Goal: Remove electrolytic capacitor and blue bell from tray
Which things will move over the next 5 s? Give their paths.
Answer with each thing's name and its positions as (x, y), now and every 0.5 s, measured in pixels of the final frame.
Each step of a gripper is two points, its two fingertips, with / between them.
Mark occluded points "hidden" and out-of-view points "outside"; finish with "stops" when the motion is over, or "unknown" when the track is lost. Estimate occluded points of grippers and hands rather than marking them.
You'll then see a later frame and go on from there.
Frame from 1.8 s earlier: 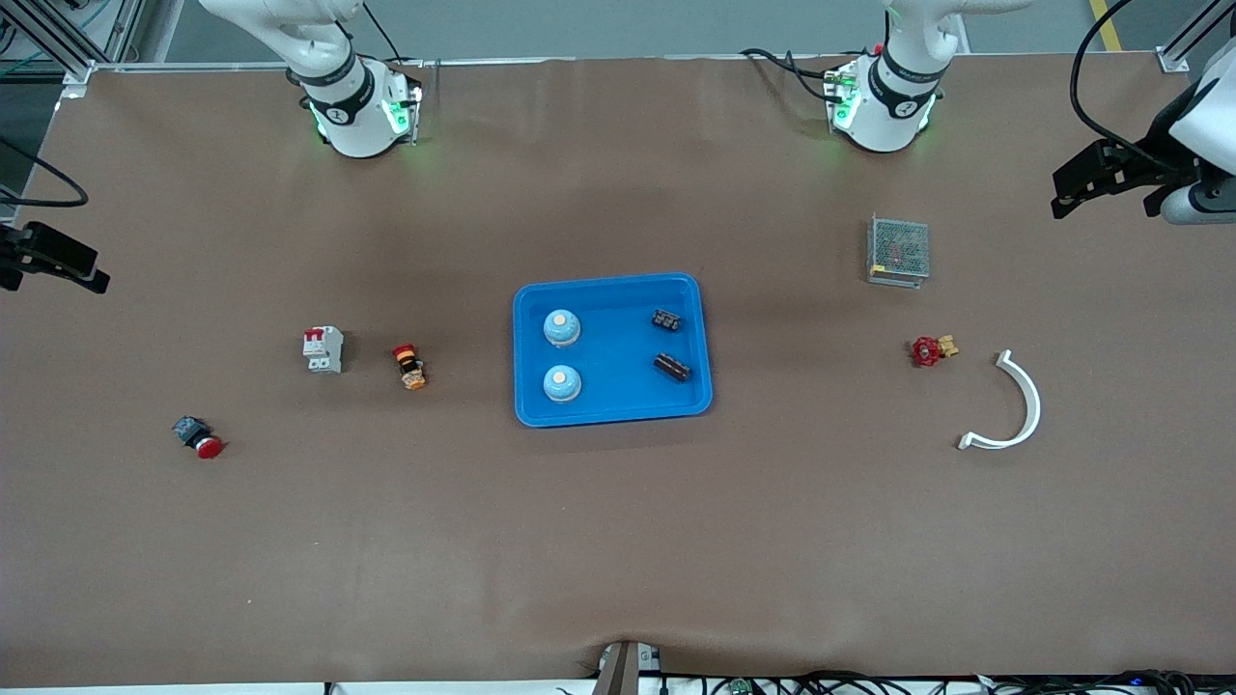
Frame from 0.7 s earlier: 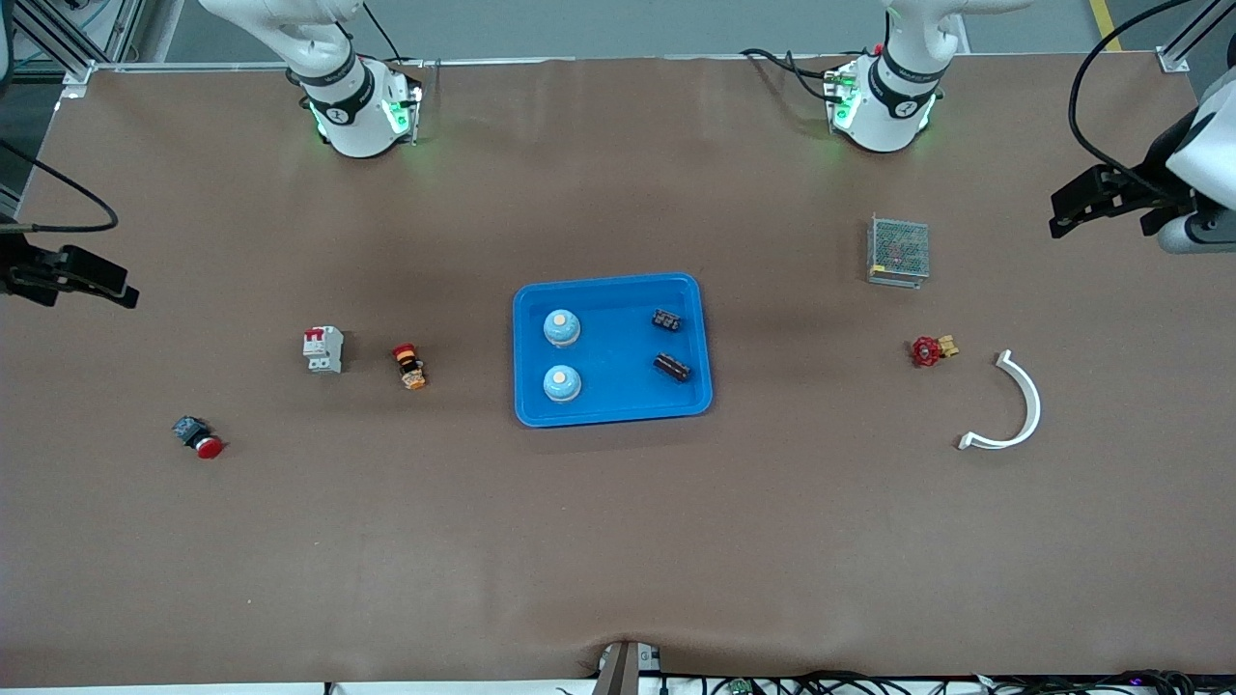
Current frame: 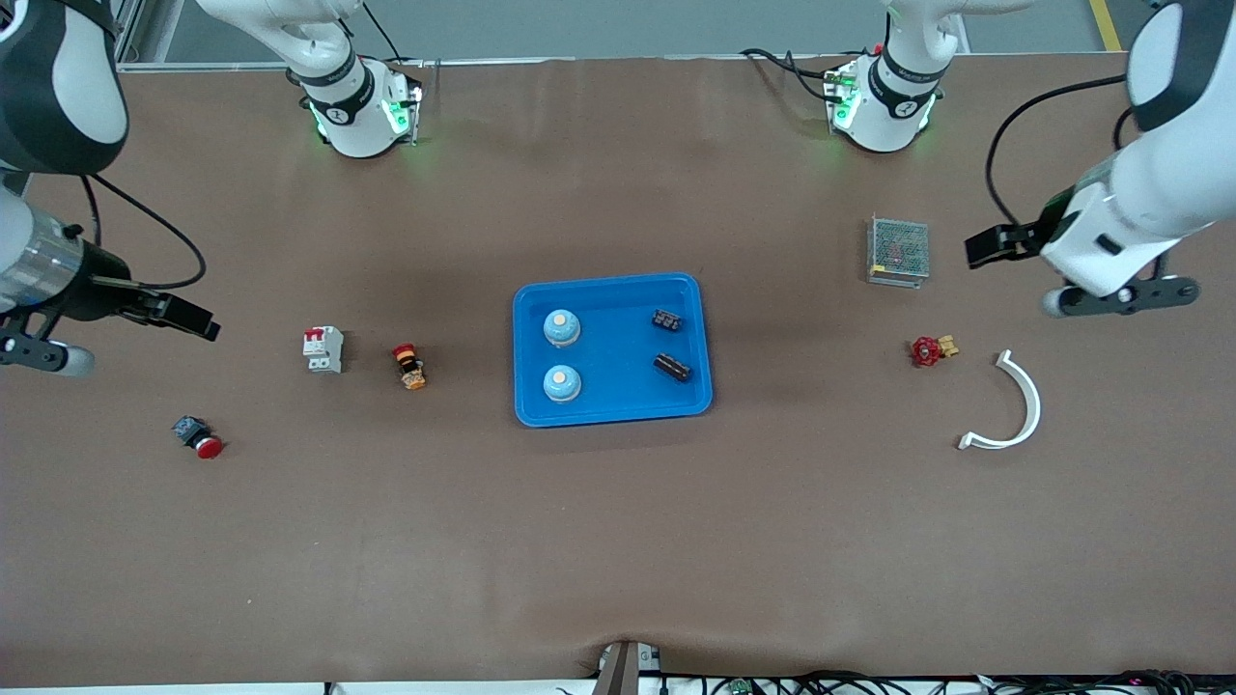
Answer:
robot's left gripper: (971, 263)/(1044, 256) (886, 295)/(950, 284) (782, 307)/(835, 285) (715, 326)/(758, 296) (678, 333)/(707, 303) (666, 338)/(684, 309) (658, 338)/(671, 309) (659, 331)/(666, 316) (665, 334)/(672, 318) (715, 336)/(723, 319) (789, 341)/(799, 325)
robot's right gripper: (156, 319)/(217, 333) (251, 298)/(303, 327) (368, 291)/(409, 327) (450, 306)/(485, 345) (493, 356)/(521, 399) (518, 376)/(544, 418) (547, 363)/(573, 403) (554, 361)/(579, 401) (549, 365)/(574, 404) (559, 370)/(577, 397) (555, 377)/(574, 404)

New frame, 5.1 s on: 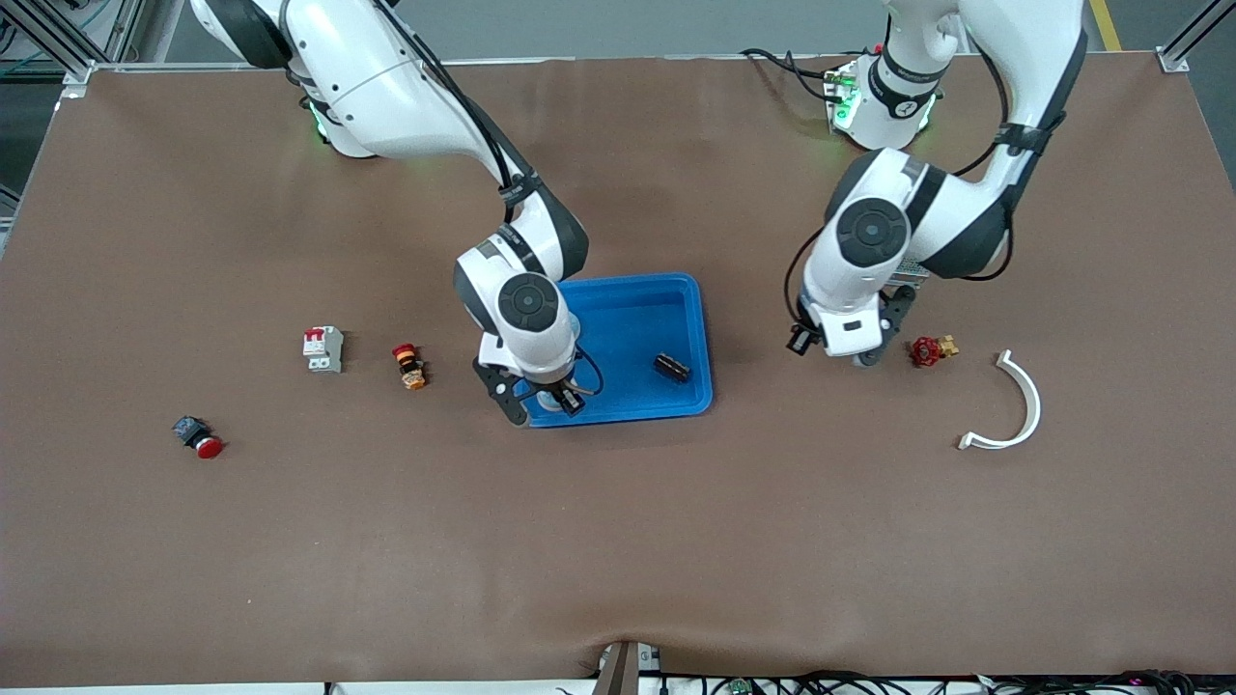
blue bell: (552, 394) (456, 423) (372, 439) (326, 445) (283, 437) (268, 423) (264, 411) (261, 407) stops
robot's left gripper: (803, 340)/(813, 324) (879, 329)/(891, 314) (886, 316)/(900, 304) (885, 317)/(899, 306) (887, 321)/(901, 311) (895, 328)/(909, 317) (892, 340)/(920, 319) (864, 356)/(902, 323) (801, 373)/(832, 332) (714, 377)/(741, 333) (668, 378)/(686, 343)
robot's right gripper: (547, 378)/(567, 405) (447, 409)/(479, 430) (356, 437)/(392, 449) (311, 443)/(348, 446) (261, 440)/(297, 438) (255, 425)/(290, 421) (247, 412)/(282, 408) (241, 409)/(276, 405) (238, 407)/(274, 403) (222, 405)/(273, 400) (240, 388)/(291, 394)

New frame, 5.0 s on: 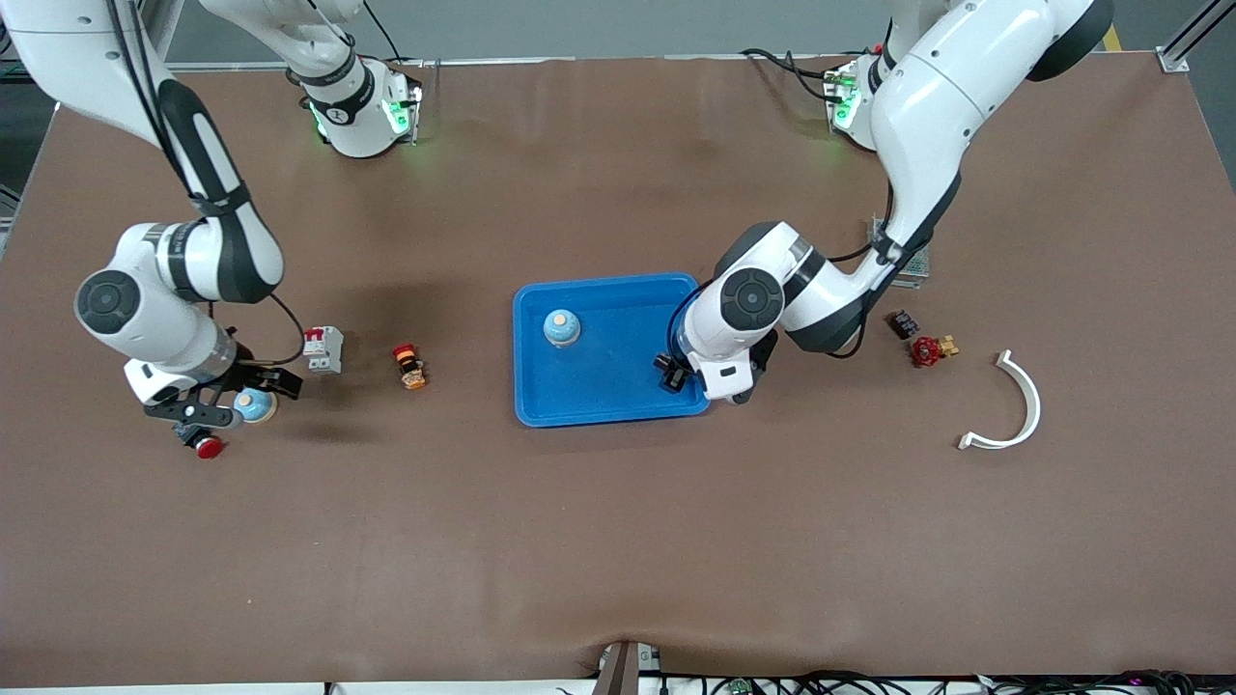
long dark brown electrolytic capacitor: (672, 367) hidden hidden hidden hidden hidden (896, 392) (913, 390) (940, 388) stops
robot's left gripper: (668, 378)/(686, 343) (661, 378)/(675, 349) (667, 372)/(673, 359) (662, 383)/(669, 369) (711, 381)/(721, 368) (792, 388)/(804, 376) (884, 396)/(895, 384) (909, 395)/(921, 385) (939, 392)/(952, 382) (941, 390)/(955, 380) (933, 407)/(974, 378)
robot's right gripper: (242, 388)/(293, 394) (319, 375)/(360, 400) (378, 360)/(405, 398) (423, 331)/(447, 373) (484, 301)/(501, 346) (517, 294)/(527, 340) (542, 304)/(551, 349) (552, 308)/(562, 352) (561, 308)/(570, 351) (565, 323)/(572, 353) (564, 328)/(574, 358)

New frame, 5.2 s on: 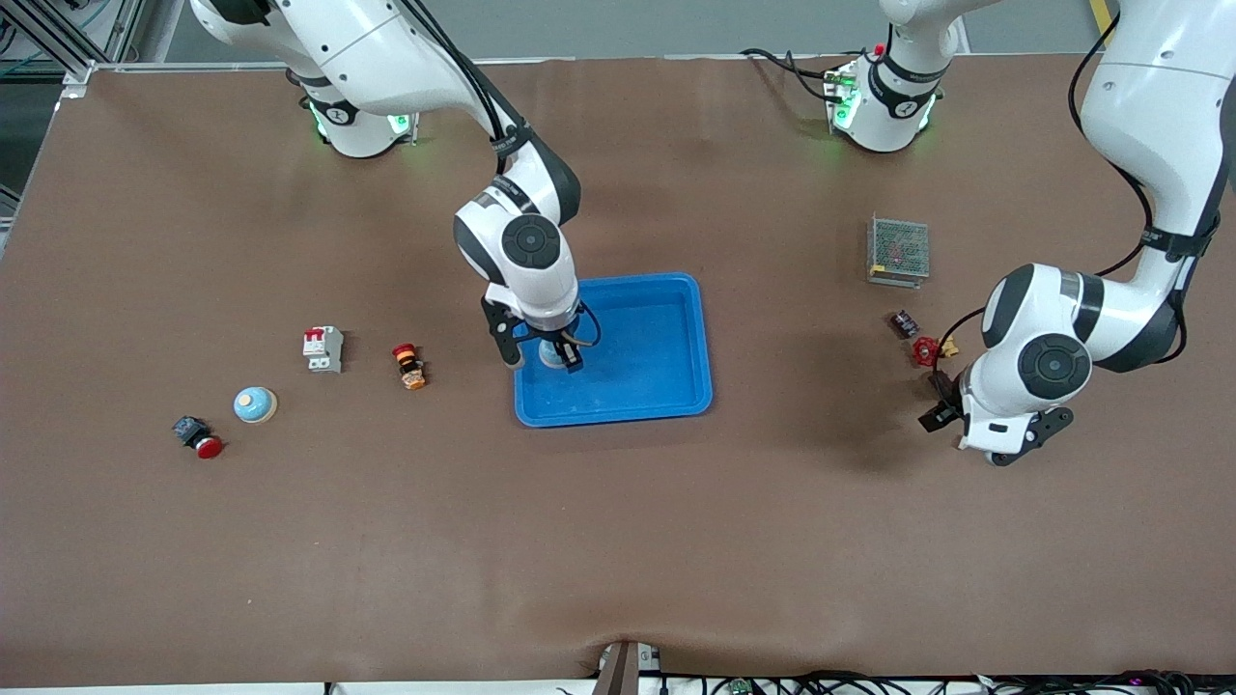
blue bell: (556, 351) (485, 381) (421, 405) (377, 412) (348, 408) (340, 407) stops
robot's left gripper: (934, 418)/(977, 387) (965, 438)/(1019, 410) (1005, 428)/(1071, 405) (1030, 402)/(1102, 383) (1076, 320)/(1153, 306) (1094, 257)/(1177, 248) (1095, 244)/(1178, 237) (1091, 239)/(1174, 234) (1084, 235)/(1166, 231) (1082, 235)/(1164, 231) (1074, 235)/(1156, 232)
robot's right gripper: (557, 333)/(571, 363) (468, 369)/(496, 391) (412, 392)/(446, 406) (356, 406)/(392, 410) (332, 403)/(367, 403) (327, 401)/(362, 400) (319, 402)/(354, 400) (317, 404)/(352, 403) (318, 405)/(353, 404) (317, 405)/(353, 404) (301, 405)/(351, 405)

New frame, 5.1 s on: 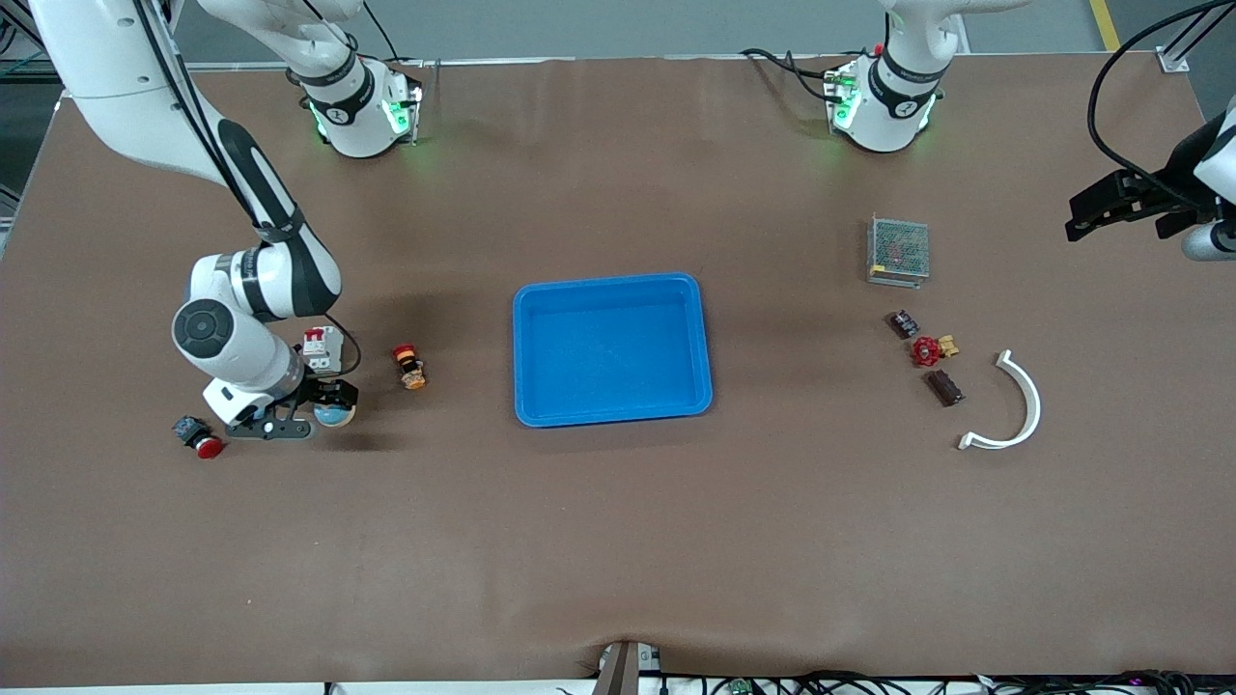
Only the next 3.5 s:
robot's left gripper: (1071, 235)/(1154, 232) (1069, 236)/(1152, 234) (1075, 235)/(1158, 232) (1077, 236)/(1160, 231) (1081, 236)/(1164, 230) (1084, 235)/(1168, 230) (1066, 225)/(1150, 222) (1047, 223)/(1131, 221)
robot's right gripper: (296, 405)/(346, 405) (242, 421)/(299, 421) (173, 426)/(238, 426) (93, 392)/(159, 400) (62, 331)/(140, 334) outside/(88, 276) (28, 280)/(108, 274) (35, 273)/(112, 269)

